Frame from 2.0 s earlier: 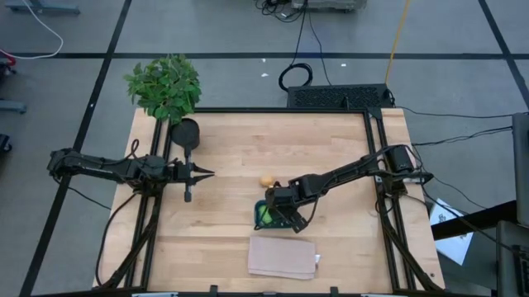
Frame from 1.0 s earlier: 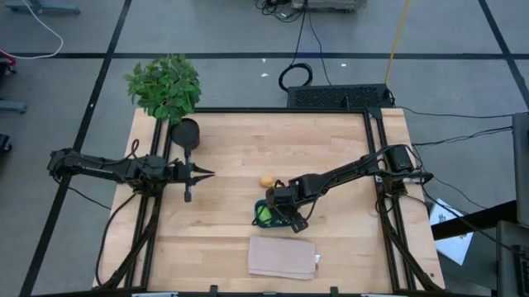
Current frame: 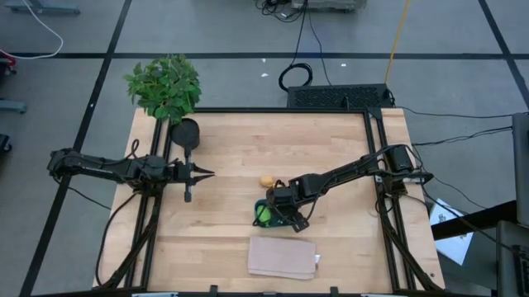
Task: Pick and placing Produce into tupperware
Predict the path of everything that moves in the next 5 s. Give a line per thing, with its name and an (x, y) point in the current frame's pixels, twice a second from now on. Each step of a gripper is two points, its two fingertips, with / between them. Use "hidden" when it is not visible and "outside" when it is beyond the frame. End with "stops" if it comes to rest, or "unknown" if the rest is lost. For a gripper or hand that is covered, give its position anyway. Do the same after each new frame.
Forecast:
round green fruit: (278, 214) (278, 213) (278, 212) (279, 210) (280, 203) (280, 199) (279, 199) (279, 199) (279, 200) (279, 205) (279, 207)
teal tupperware container: (275, 212) (276, 211) (277, 210) (277, 209) (278, 204) (278, 202) (279, 201) (279, 201) (278, 203) (278, 207) (277, 209)
robot's right gripper: (284, 220)/(278, 209) (283, 219)/(277, 206) (282, 212)/(276, 199) (280, 197)/(278, 192) (283, 186)/(283, 186) (283, 175)/(283, 175) (283, 176)/(283, 176) (284, 180)/(284, 179) (285, 183)/(285, 183) (286, 189)/(286, 189) (286, 193)/(286, 193)

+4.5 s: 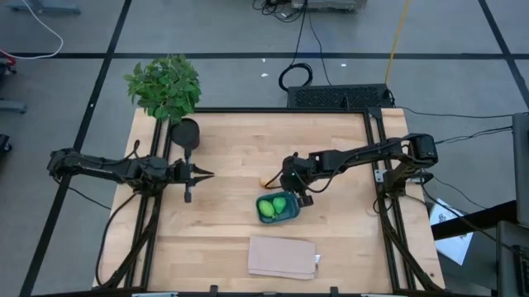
robot's right gripper: (286, 189)/(286, 189) (286, 193)/(286, 193) (287, 195)/(287, 195) (287, 198)/(287, 198) (286, 194)/(286, 194) (285, 191)/(285, 191) (281, 184)/(281, 184) (296, 167)/(296, 167) (320, 164)/(320, 164) (327, 167)/(327, 167) (330, 167)/(330, 167)

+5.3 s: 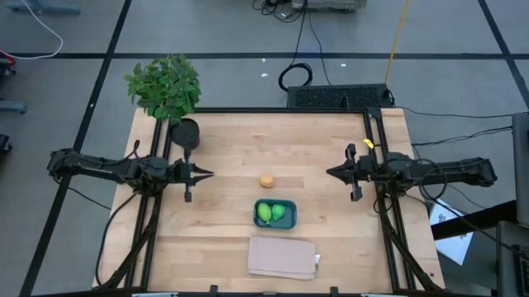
robot's left gripper: (214, 173)/(214, 175) (214, 171)/(214, 173) (214, 170)/(214, 172) (215, 165)/(215, 167) (234, 166)/(234, 168) (253, 166)/(253, 168) (262, 164)/(260, 174) (268, 163)/(265, 181) (270, 171)/(265, 187) stops

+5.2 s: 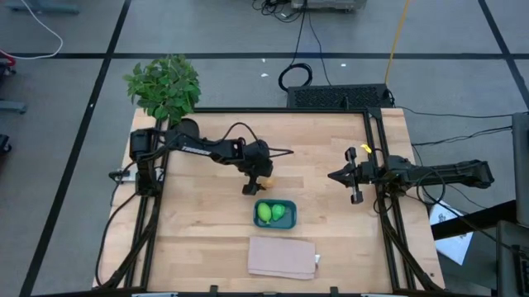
small tan potato: (267, 181) (267, 181) (267, 181) (266, 179) (264, 175) (260, 168) (247, 160) (225, 154) (214, 160) (211, 169) (210, 170)
robot's left gripper: (270, 173)/(265, 189) (269, 176)/(264, 191) (269, 176)/(264, 191) (268, 178)/(265, 186) (268, 173)/(265, 183) (263, 163)/(260, 174) (253, 156)/(249, 168) (231, 147)/(228, 161) (220, 153)/(217, 166) (217, 163)/(215, 176) (216, 164)/(214, 177)

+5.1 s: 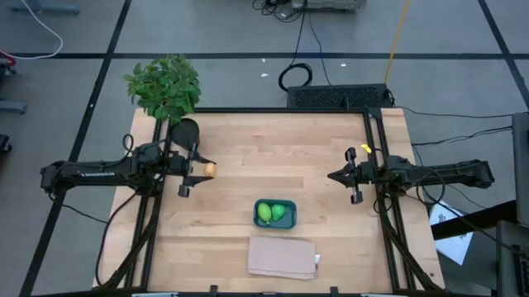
small tan potato: (210, 170) (210, 171) (215, 176) (226, 185) (248, 194) (274, 205) (282, 219) stops
robot's left gripper: (216, 165)/(214, 178) (216, 165)/(214, 178) (221, 171)/(217, 184) (233, 180)/(228, 193) (254, 189)/(250, 202) (278, 202)/(274, 214) (286, 215)/(281, 226) (293, 211)/(293, 223) (289, 214)/(288, 226) stops

